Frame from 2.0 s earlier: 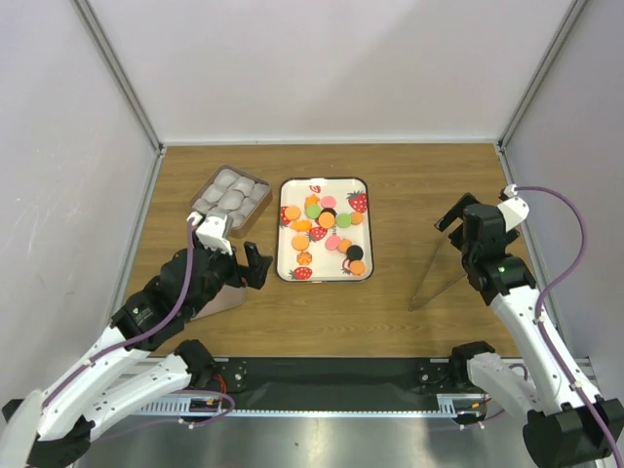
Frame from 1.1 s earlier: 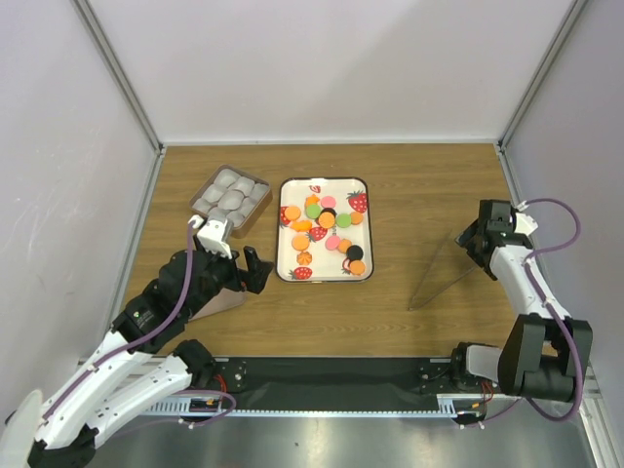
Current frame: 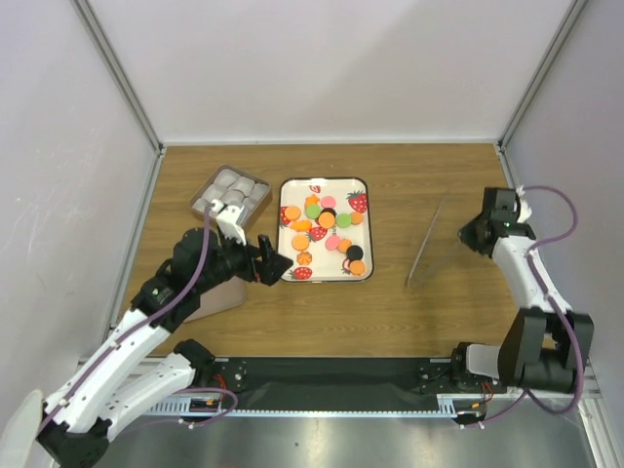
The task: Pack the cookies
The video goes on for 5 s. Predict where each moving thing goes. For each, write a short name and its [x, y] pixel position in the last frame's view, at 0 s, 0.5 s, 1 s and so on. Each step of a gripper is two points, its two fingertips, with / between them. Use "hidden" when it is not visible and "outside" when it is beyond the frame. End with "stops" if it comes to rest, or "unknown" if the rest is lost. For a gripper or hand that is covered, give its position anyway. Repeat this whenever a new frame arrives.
metal tongs: [436, 244] [364, 199] [332, 185] [316, 176] [310, 179] [308, 182] [309, 183] [309, 184] [310, 186] [309, 191] [300, 225]
robot's left gripper: [264, 251]/[291, 260] [301, 232]/[314, 232] [308, 218]/[318, 217] [314, 211]/[319, 210] [314, 209]/[317, 208] [311, 208]/[313, 208] [311, 208]/[312, 208] [310, 209]/[312, 208] [310, 210]/[312, 209] [304, 213]/[310, 212] [289, 242]/[301, 241]
robot's right gripper: [463, 238]/[463, 238] [368, 181]/[368, 181] [334, 161]/[334, 161] [318, 148]/[318, 148] [310, 152]/[310, 152] [309, 154]/[309, 154] [308, 155]/[308, 155] [313, 151]/[315, 157] [351, 145]/[356, 157] [411, 170]/[425, 185] [413, 200]/[434, 212]

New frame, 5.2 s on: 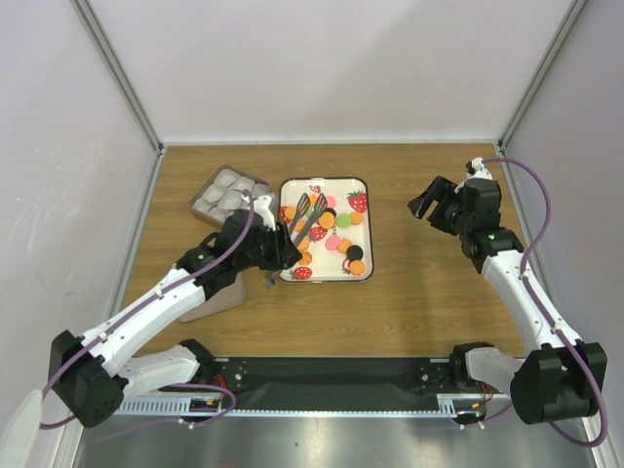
metal tongs: [296, 237] [298, 261] [299, 269] [301, 278] [305, 278] [309, 267] [309, 261] [308, 257] [308, 257] [308, 253] [299, 238]
pink cookie: [332, 242] [332, 242] [332, 242] [332, 242] [333, 241] [332, 238] [328, 230] [327, 227] [327, 227] hidden hidden
robot's left gripper: [288, 255]/[300, 255] [286, 277]/[299, 279] [288, 283]/[301, 287] [288, 291]/[302, 296] [294, 289]/[307, 293] [300, 278]/[314, 283] [305, 271]/[314, 275] [300, 269]/[308, 272] [299, 270]/[308, 274] [301, 268]/[307, 270] [300, 257]/[305, 258]

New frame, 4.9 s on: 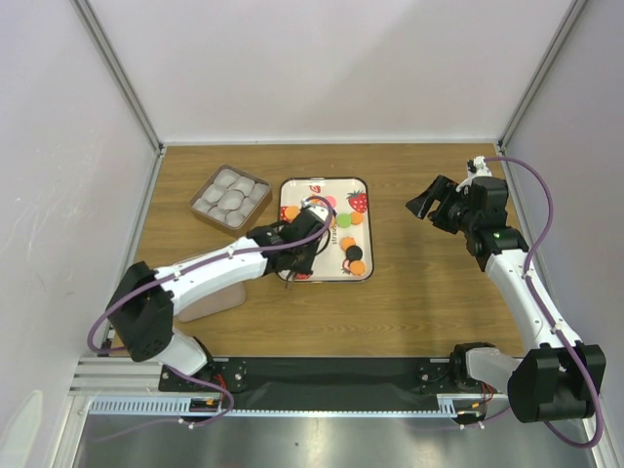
metal tongs: [306, 246] [265, 209] [225, 186] [222, 182] [224, 190] [226, 194] [227, 192] [234, 189] [291, 225] [305, 242] [312, 241]
pink cookie: hidden [293, 185] hidden hidden hidden hidden hidden [232, 178] stops
robot's left gripper: [301, 262]/[307, 264] [257, 218]/[262, 218] [226, 196]/[231, 194] [225, 193]/[231, 191] [225, 206]/[230, 204] [225, 209]/[233, 206] [223, 209]/[234, 205] [229, 197]/[242, 194] [283, 240]/[297, 243] [293, 255]/[307, 259] [298, 252]/[312, 258]

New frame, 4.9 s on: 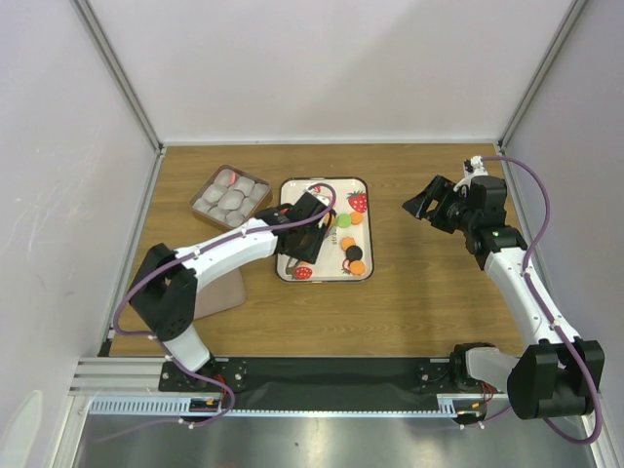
metal tongs: [312, 241] [312, 241] [310, 234] [285, 215] [237, 194] [238, 198] [238, 199] [239, 200] [255, 206] [303, 233] [309, 237]
round orange cookie: [326, 219] hidden hidden hidden [241, 166] hidden hidden hidden hidden [244, 182] [244, 182]
robot's left gripper: [297, 253]/[312, 258] [301, 252]/[313, 257] [302, 245]/[312, 249] [274, 218]/[285, 221] [232, 209]/[242, 208] [234, 211]/[244, 209] [234, 211]/[246, 209] [234, 213]/[247, 211] [245, 207]/[260, 206] [290, 244]/[305, 247] [297, 252]/[310, 256]

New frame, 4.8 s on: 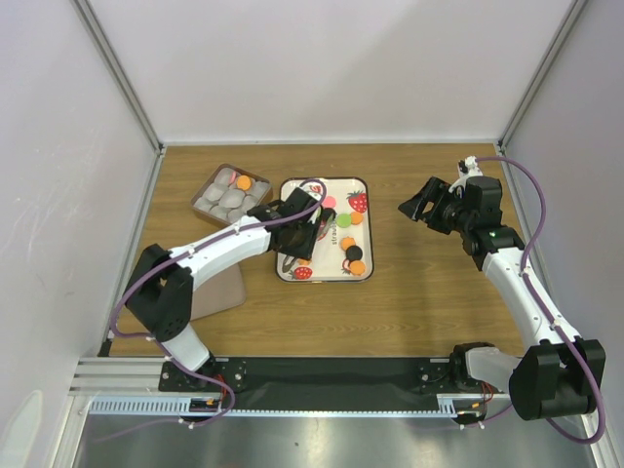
metal tongs: [308, 237] [311, 236] [313, 234] [314, 232] [311, 228] [282, 213] [246, 203] [247, 208] [249, 210] [250, 208] [253, 206]
black cookie: [329, 214] [329, 214] [329, 213] [328, 212] [327, 206] [294, 187] [251, 175] [254, 183] [256, 187] stops
robot's left gripper: [295, 252]/[308, 256] [300, 251]/[313, 254] [304, 244]/[317, 248] [304, 244]/[317, 248] [304, 245]/[314, 249] [286, 215]/[296, 217] [233, 219]/[243, 217] [243, 222]/[252, 221] [244, 224]/[255, 222] [244, 223]/[258, 221] [243, 217]/[258, 214]

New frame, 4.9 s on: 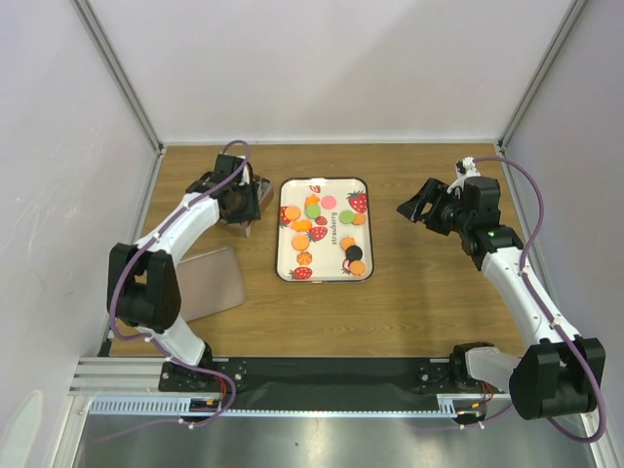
metal tongs: [250, 205] [269, 213] [288, 221] [303, 228] [304, 232] [305, 231] [305, 225] [295, 210] [241, 204] [216, 204] [217, 207]
robot's left gripper: [244, 220]/[259, 218] [265, 207]/[280, 208] [292, 233]/[308, 237] [293, 240]/[308, 244] [293, 244]/[307, 248] [294, 244]/[305, 248] [297, 238]/[307, 241] [288, 221]/[298, 224] [219, 217]/[230, 215] [210, 222]/[220, 219] [212, 222]/[223, 219]

